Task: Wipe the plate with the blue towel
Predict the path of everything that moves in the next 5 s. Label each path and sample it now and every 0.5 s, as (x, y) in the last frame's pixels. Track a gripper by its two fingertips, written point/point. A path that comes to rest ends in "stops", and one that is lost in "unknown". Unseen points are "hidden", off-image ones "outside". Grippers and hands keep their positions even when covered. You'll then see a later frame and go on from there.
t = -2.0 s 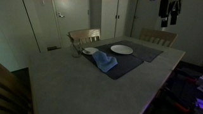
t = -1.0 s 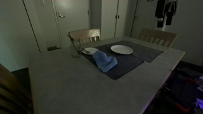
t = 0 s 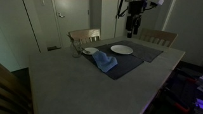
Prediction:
blue towel: (105, 61) (105, 61) (105, 61) (105, 61) (105, 61) (105, 61) (105, 61) (105, 62) (105, 61) (105, 60) (111, 60)
gripper: (135, 34)/(130, 37) (123, 36)/(118, 40) (112, 41)/(108, 45) (107, 49)/(105, 53) (107, 49)/(105, 53) (105, 47)/(106, 52) (104, 52)/(104, 57) (100, 53)/(100, 58) (100, 54)/(101, 59) (101, 57)/(101, 58) (107, 57)/(107, 57)

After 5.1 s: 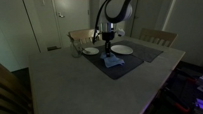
blue towel: (112, 60) (119, 53) (121, 44) (122, 42) (123, 43) (124, 44) (124, 46) (124, 48) (124, 49) (121, 49) (119, 49)
gripper: (108, 57)/(108, 57) (115, 49)/(114, 49) (118, 38)/(117, 39) (120, 37)/(120, 37) (120, 37)/(120, 38) (123, 38)/(122, 39) (124, 44)/(124, 44) (125, 46)/(124, 46) (123, 48)/(122, 48) (120, 48)/(119, 48) (117, 48)/(116, 48)

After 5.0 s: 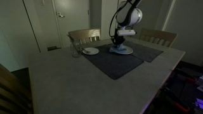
blue towel: (119, 49) (121, 49) (125, 49) (121, 49) (118, 49) (124, 48) (122, 49) (119, 49) (123, 49) (121, 49) (120, 46)
gripper: (117, 48)/(116, 48) (121, 47)/(121, 48) (125, 47)/(124, 47) (118, 48)/(118, 48) (118, 48)/(117, 48) (124, 45)/(123, 46) (118, 48)/(117, 48) (117, 48)/(116, 48) (122, 46)/(122, 47) (120, 47)/(120, 48) (119, 43)/(118, 43)

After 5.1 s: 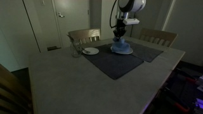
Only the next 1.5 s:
blue towel: (120, 46) (113, 42) (108, 49) (105, 59)
gripper: (119, 41)/(118, 41) (111, 36)/(111, 36) (105, 43)/(105, 43) (101, 54)/(100, 54)

